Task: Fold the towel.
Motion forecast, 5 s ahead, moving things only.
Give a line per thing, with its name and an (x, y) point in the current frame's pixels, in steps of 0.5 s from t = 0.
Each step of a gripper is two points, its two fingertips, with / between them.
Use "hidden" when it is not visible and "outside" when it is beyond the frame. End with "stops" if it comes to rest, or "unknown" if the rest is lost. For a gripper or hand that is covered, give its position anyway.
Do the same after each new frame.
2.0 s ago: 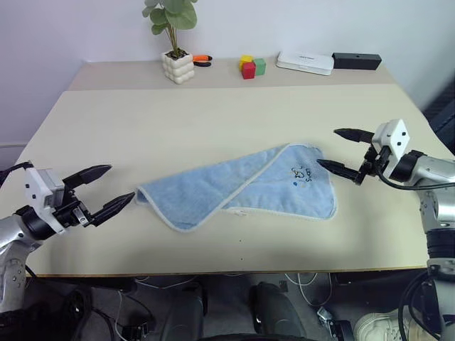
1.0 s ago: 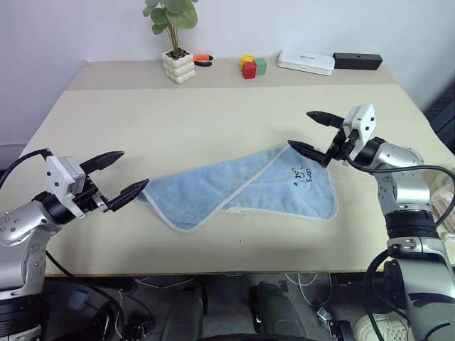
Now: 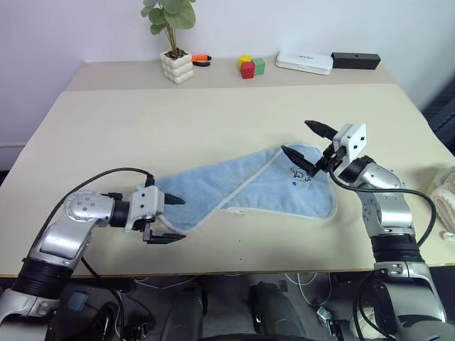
light blue towel: (245, 187) (245, 187) (250, 184) (250, 187) (250, 187) (250, 188) (251, 188) (245, 171) (213, 93) (194, 47) (210, 120)
left gripper: (186, 202)/(186, 237) (194, 216)/(195, 234) (188, 195)/(188, 198) (157, 188)/(161, 192) (159, 195)/(164, 198) (163, 198)/(167, 202) (165, 199)/(170, 203) (156, 176)/(160, 180) (102, 68)/(105, 72) (76, 21)/(78, 23) (108, 120)/(112, 123)
right gripper: (304, 121)/(281, 146) (304, 120)/(281, 144) (304, 124)/(282, 149) (299, 125)/(282, 151) (315, 120)/(297, 143) (310, 131)/(295, 144) (308, 142)/(302, 148) (310, 135)/(308, 137) (311, 69)/(309, 71) (318, 35)/(316, 38) (317, 105)/(314, 108)

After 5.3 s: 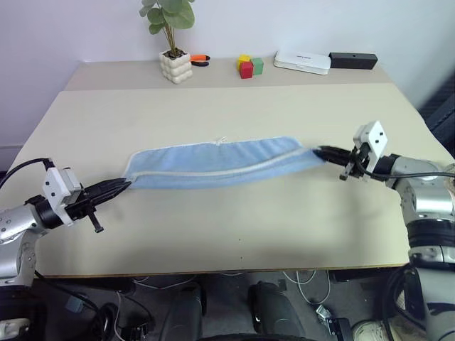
light blue towel: (220, 163) (225, 174) (220, 169) (217, 167) (216, 170) (215, 170) (215, 170) (215, 170) (215, 170) (224, 170) (221, 169)
left gripper: (127, 179)/(132, 183) (128, 183)/(132, 186) (122, 168)/(127, 171) (126, 155)/(130, 158) (124, 157)/(137, 166) (105, 153)/(127, 165) (101, 150)/(126, 166) (119, 149)/(141, 165) (125, 150)/(147, 167) stops
right gripper: (317, 147)/(313, 151) (319, 153)/(315, 157) (311, 140)/(306, 143) (305, 140)/(300, 143) (305, 142)/(294, 151) (324, 131)/(305, 143) (337, 138)/(317, 161) (314, 154)/(304, 183) (299, 167)/(298, 177) (311, 165)/(314, 170) (293, 157)/(296, 162)

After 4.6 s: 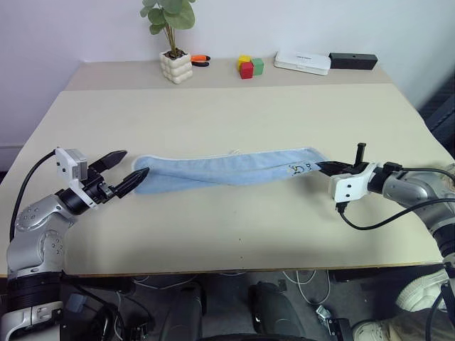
light blue towel: (226, 170) (220, 169) (214, 169) (204, 170) (202, 173) (202, 173) (200, 171) (201, 172) (202, 173) (203, 172) (206, 172)
left gripper: (127, 151)/(149, 168) (128, 151)/(150, 167) (128, 151)/(150, 168) (129, 152)/(152, 169) (129, 152)/(151, 169) (129, 151)/(152, 168) (129, 152)/(152, 169) (126, 159)/(148, 168) (125, 170)/(145, 168) (132, 177)/(140, 168) (130, 179)/(135, 173)
right gripper: (315, 163)/(318, 169) (288, 156)/(291, 161) (260, 155)/(264, 160) (230, 167)/(233, 173) (234, 117)/(217, 152) (240, 143)/(237, 146) (232, 160)/(230, 162) (242, 131)/(230, 141) (250, 111)/(230, 128) (249, 112)/(229, 130) (247, 112)/(227, 130)

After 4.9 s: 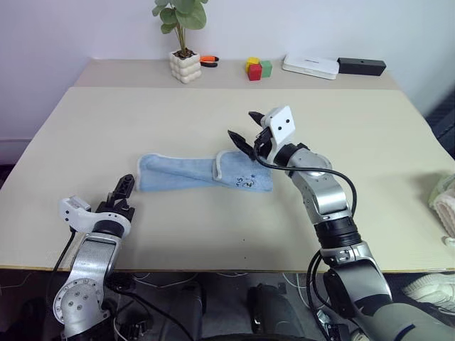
light blue towel: (206, 172) (206, 171) (203, 171) (199, 169) (208, 165) (220, 165) (224, 167) stops
left gripper: (126, 181)/(132, 175) (146, 171)/(150, 167) (150, 168)/(152, 165) (151, 166)/(155, 163) (189, 159)/(192, 158) (221, 163)/(226, 165) (233, 171)/(238, 174) (240, 178)/(247, 183) (247, 171)/(262, 187) (217, 145)/(227, 155) (195, 136)/(198, 138)
right gripper: (248, 112)/(227, 130) (245, 113)/(225, 131) (245, 114)/(225, 132) (247, 113)/(227, 132) (256, 111)/(235, 129) (294, 106)/(271, 119) (303, 125)/(286, 145) (304, 142)/(291, 167) (301, 135)/(287, 160) (272, 135)/(265, 147) (245, 144)/(242, 147)

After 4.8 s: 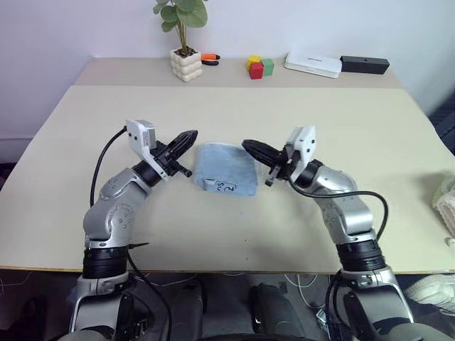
light blue towel: (227, 169) (225, 170) (224, 170) (224, 171) (223, 170) (221, 170) (219, 170) (219, 170) (218, 170) stops
left gripper: (195, 130)/(198, 132) (195, 145)/(198, 146) (195, 159)/(198, 161) (179, 156)/(190, 162) (150, 143)/(173, 157) (142, 135)/(165, 152) (142, 132)/(166, 152) stops
right gripper: (245, 140)/(242, 143) (245, 150)/(243, 153) (246, 160)/(244, 163) (256, 157)/(254, 156) (270, 165)/(264, 152) (263, 196)/(256, 174) (249, 199)/(244, 175) (242, 197)/(237, 173) (241, 195)/(235, 168) (234, 184)/(231, 178) (236, 178)/(233, 173)

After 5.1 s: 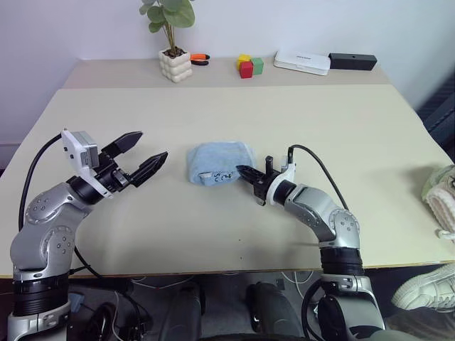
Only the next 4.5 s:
light blue towel: (221, 163) (241, 151) (261, 140) (304, 134) (324, 137) (327, 142) stops
left gripper: (143, 132)/(168, 152) (148, 132)/(172, 152) (152, 133)/(176, 153) (153, 132)/(177, 152) (156, 133)/(179, 154) (162, 145)/(182, 167) (169, 162)/(186, 184) (178, 168)/(192, 188) (181, 164)/(195, 184) (175, 166)/(191, 186)
right gripper: (238, 171)/(236, 166) (258, 158)/(256, 153) (279, 145)/(277, 141) (321, 141)/(318, 136) (341, 150)/(339, 145) (343, 163)/(341, 146) (348, 167)/(344, 141) (360, 155)/(354, 131) (338, 131)/(325, 130) (292, 119)/(269, 147)

